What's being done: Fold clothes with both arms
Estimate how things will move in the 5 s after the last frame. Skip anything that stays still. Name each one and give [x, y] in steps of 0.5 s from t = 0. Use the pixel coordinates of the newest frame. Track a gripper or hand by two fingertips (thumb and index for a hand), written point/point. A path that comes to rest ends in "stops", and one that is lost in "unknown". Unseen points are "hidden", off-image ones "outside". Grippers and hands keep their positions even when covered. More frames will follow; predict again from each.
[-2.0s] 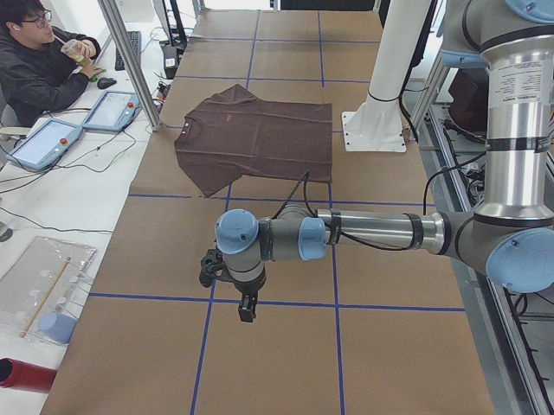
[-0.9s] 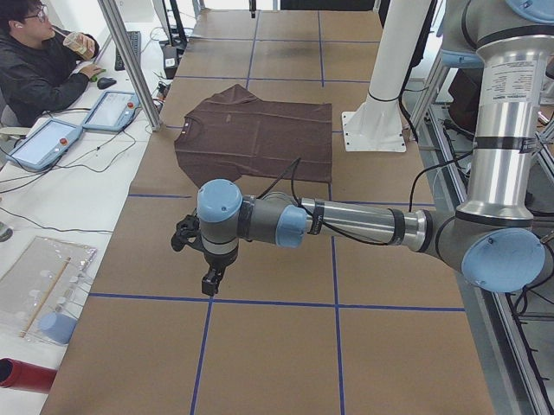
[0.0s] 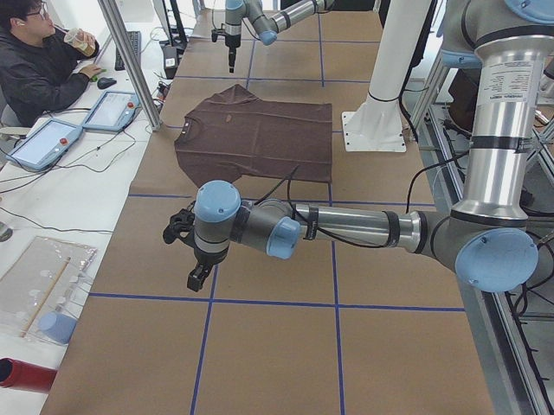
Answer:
plastic drink cup: [79, 41] [79, 41] [79, 41] [79, 41] [80, 42] [83, 41] [109, 32] [135, 23] [144, 20] stops
hand on the left: [96, 66]/[106, 69] [96, 66]/[106, 69] [96, 66]/[106, 69] [96, 66]/[106, 69] [96, 66]/[106, 69] [96, 66]/[106, 69] [96, 66]/[106, 69] [96, 66]/[106, 69] [96, 66]/[106, 69] [95, 67]/[104, 70] [71, 87]/[76, 91]
hand on the right: [74, 32]/[80, 41] [74, 32]/[80, 41] [74, 32]/[80, 41] [74, 32]/[80, 41] [75, 33]/[81, 42] [79, 33]/[85, 41] [107, 29]/[113, 31] [135, 24]/[141, 21] [125, 29]/[133, 25] [98, 39]/[108, 36] [90, 50]/[99, 47]
robot's left gripper: [199, 286]/[217, 259] [197, 282]/[214, 255] [196, 281]/[214, 254] [198, 278]/[215, 251] [199, 278]/[216, 251] [199, 278]/[216, 250] [199, 278]/[216, 251] [199, 279]/[216, 251] [198, 277]/[215, 250] [195, 274]/[212, 247] [184, 241]/[197, 215]
robot's right gripper: [233, 70]/[234, 63] [236, 84]/[238, 75] [237, 87]/[239, 78] [238, 88]/[239, 79] [238, 90]/[240, 82] [238, 90]/[239, 84] [236, 87]/[236, 87] [230, 90]/[230, 90] [223, 104]/[223, 104] [222, 110]/[222, 107] [229, 105]/[230, 95]

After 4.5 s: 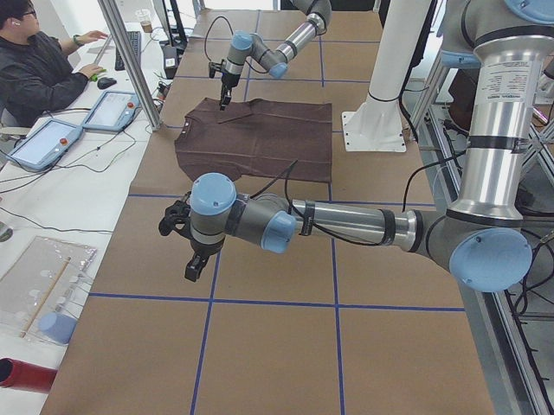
hand on the left: [96, 66]/[106, 69] [72, 86]/[77, 90] [49, 107]/[49, 112] [37, 117]/[35, 122] [36, 118]/[34, 124] [35, 120]/[32, 126] [35, 120]/[31, 126] [35, 120]/[31, 126] [35, 120]/[31, 126] [35, 120]/[31, 126] outside
hand on the right: [99, 39]/[108, 35] [91, 50]/[100, 47] [82, 61]/[91, 58] [74, 69]/[82, 68] [65, 75]/[72, 78] [57, 81]/[62, 87] [53, 84]/[58, 91] [53, 84]/[58, 91] [53, 84]/[58, 91] [53, 84]/[58, 91] [59, 82]/[65, 87]
robot's left gripper: [196, 274]/[212, 247] [184, 243]/[197, 217] [196, 206]/[202, 184] [210, 192]/[211, 172] [211, 194]/[212, 176] [209, 199]/[210, 182] [208, 200]/[209, 184] [208, 198]/[208, 186] [207, 190]/[207, 187] [203, 176]/[203, 176] [204, 151]/[204, 151]
robot's right gripper: [222, 110]/[222, 107] [229, 106]/[229, 96] [240, 82]/[242, 73] [242, 76]/[245, 67] stops

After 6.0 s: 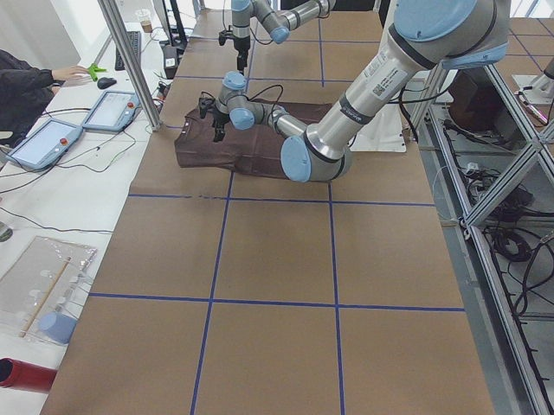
green-handled reacher tool: [98, 61] [90, 60] [81, 57] [73, 41] hidden hidden hidden hidden hidden hidden hidden
hand on the right: [81, 76]/[90, 72] [76, 76]/[85, 71] [69, 74]/[78, 70] [54, 67]/[59, 63] [51, 73]/[56, 74] [48, 79]/[53, 85] [47, 82]/[52, 89] stops
robot's left gripper: [215, 141]/[214, 130] [228, 147]/[228, 130] [235, 146]/[237, 129] [236, 145]/[237, 128] [236, 143]/[238, 126] [237, 141]/[238, 124] [237, 141]/[238, 124] [237, 140]/[238, 122] [237, 139]/[238, 122] [245, 147]/[243, 129] [289, 165]/[282, 147]
robot's right gripper: [243, 77]/[246, 68] [259, 85]/[262, 77] [293, 101]/[298, 92] [315, 107]/[321, 97] [322, 109]/[327, 99] [323, 109]/[328, 99] [327, 110]/[331, 101] [329, 110]/[331, 104] [330, 107]/[330, 107] [327, 104]/[328, 104] [324, 101]/[324, 101]

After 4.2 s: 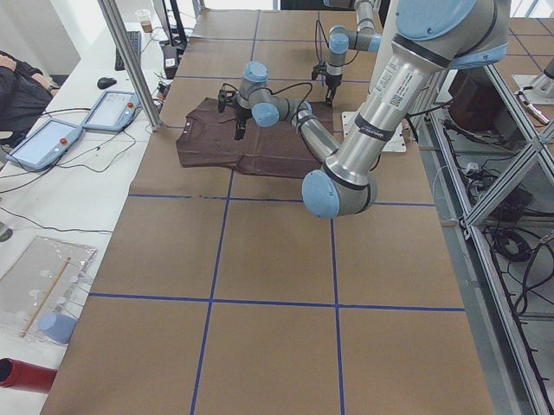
green-handled reacher tool: hidden hidden hidden hidden hidden hidden hidden hidden [9, 80] [16, 87] [19, 90]
hand on the left: [12, 61]/[15, 68] [12, 62]/[14, 70] [11, 63]/[14, 71] [11, 63]/[14, 71] [11, 63]/[14, 71] [12, 64]/[15, 72] [19, 72]/[22, 79] [26, 80]/[29, 86] [32, 86]/[35, 93] outside outside
robot's left gripper: [237, 140]/[238, 123] [261, 154]/[257, 135] [306, 174]/[297, 157] [333, 180]/[322, 165] [334, 183]/[324, 169] [334, 184]/[325, 172] [332, 182]/[327, 175] [330, 179]/[328, 176] [329, 173]/[329, 173] [334, 167]/[333, 166] [352, 155]/[352, 154]
robot's right gripper: [330, 106]/[330, 106] [326, 102]/[326, 102] [323, 100]/[323, 100] [322, 100]/[323, 99] [322, 100]/[322, 99] [322, 99]/[322, 99] [322, 99]/[322, 99] [321, 99]/[322, 99] [321, 97]/[321, 97] [324, 90]/[324, 89] [337, 82]/[337, 82]

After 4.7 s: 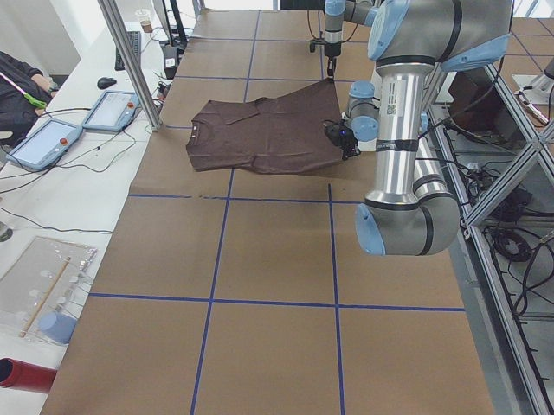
brown t-shirt: [267, 132] [264, 133] [261, 133] [257, 133] [249, 134] [241, 135] [240, 136] stops
robot's left gripper: [342, 161]/[342, 161] [356, 150]/[356, 150] [330, 148]/[330, 148] [286, 141]/[286, 140] [247, 149]/[247, 149] [228, 158]/[228, 157] [216, 163]/[216, 163] [206, 167]/[206, 167] [206, 167]/[206, 166] [206, 165]/[206, 165] [208, 168]/[206, 159]
robot's right gripper: [330, 84]/[330, 84] [338, 81]/[338, 81] [312, 75]/[312, 75] [277, 70]/[277, 70] [240, 78]/[240, 78] [223, 87]/[223, 87] stops

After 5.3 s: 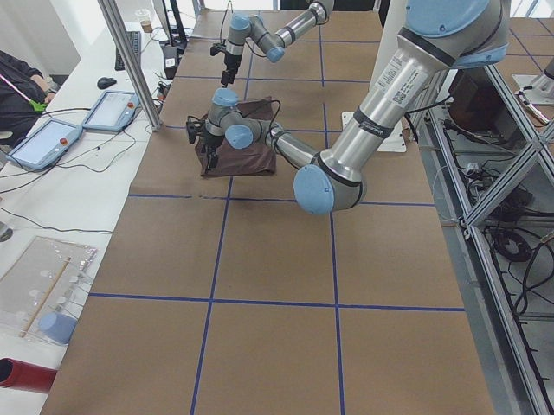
brown t-shirt: [237, 138] [237, 138] [237, 138] [240, 136] [250, 129] [260, 122] [270, 119] [280, 118] [288, 116] stops
green-handled reacher tool: [19, 90] [19, 90] [19, 90] [19, 90] [19, 90] [19, 90] [18, 91] [17, 92] [16, 92] [14, 86] [12, 80]
hand on the right: [47, 84]/[51, 93] [47, 84]/[51, 93] [47, 84]/[51, 93] [47, 84]/[51, 93] [47, 84]/[51, 93] [47, 84]/[51, 93] [45, 87]/[50, 95] [42, 92]/[49, 98] [38, 92]/[45, 97] [24, 72]/[26, 74] [10, 52]/[8, 50]
robot's left gripper: [208, 170]/[204, 155] [208, 163]/[205, 146] [209, 160]/[205, 143] [209, 158]/[205, 141] [209, 157]/[206, 140] [209, 156]/[206, 139] [213, 150]/[209, 132] [233, 144]/[229, 127] [289, 147]/[279, 134] [298, 156]/[289, 145] [297, 155]/[290, 146]
robot's right gripper: [223, 91]/[229, 84] [250, 99]/[255, 92] [261, 102]/[264, 97] [264, 103]/[266, 99] [267, 101]/[268, 100] [288, 92]/[288, 92] [326, 82]/[326, 82] [330, 82]/[329, 80] [303, 70]/[303, 67] [294, 68]/[295, 66] [293, 68]/[294, 65]

